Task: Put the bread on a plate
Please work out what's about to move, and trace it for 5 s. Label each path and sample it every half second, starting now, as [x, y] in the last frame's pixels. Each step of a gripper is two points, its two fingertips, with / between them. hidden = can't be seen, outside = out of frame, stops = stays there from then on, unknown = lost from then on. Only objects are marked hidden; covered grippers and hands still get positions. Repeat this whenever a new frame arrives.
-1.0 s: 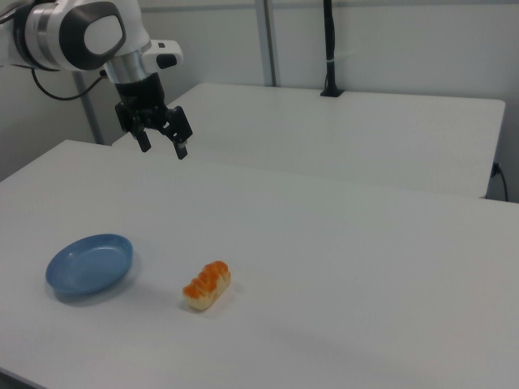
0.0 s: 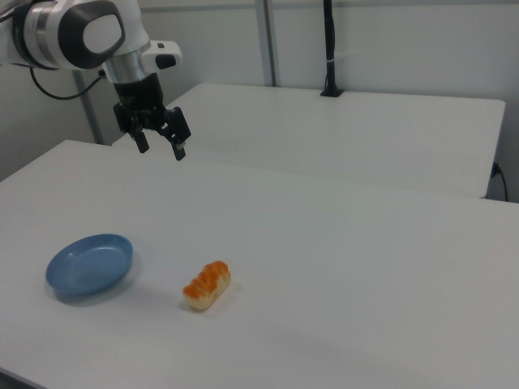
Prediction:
bread roll: [207, 285] [207, 285] [207, 285] [207, 285] [207, 285] [207, 286] [202, 278] [185, 262] [140, 241] [120, 249] [104, 263]
gripper: [182, 158]/[148, 152] [199, 162]/[165, 155] [212, 203]/[173, 197] [226, 247]/[188, 239] [226, 270]/[189, 263] [227, 283]/[191, 276] [218, 287]/[200, 284] [200, 261]/[181, 257] [153, 239]/[134, 237] [112, 238]/[93, 236] [106, 255]/[78, 252]

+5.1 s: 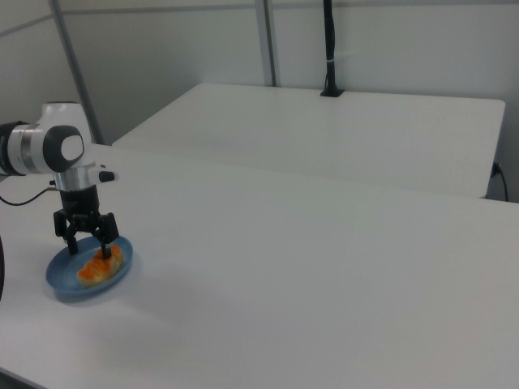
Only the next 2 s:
gripper: [108, 258]/[77, 255] [103, 234]/[71, 230] [150, 202]/[114, 195] [203, 181]/[166, 173] [217, 175]/[180, 167]

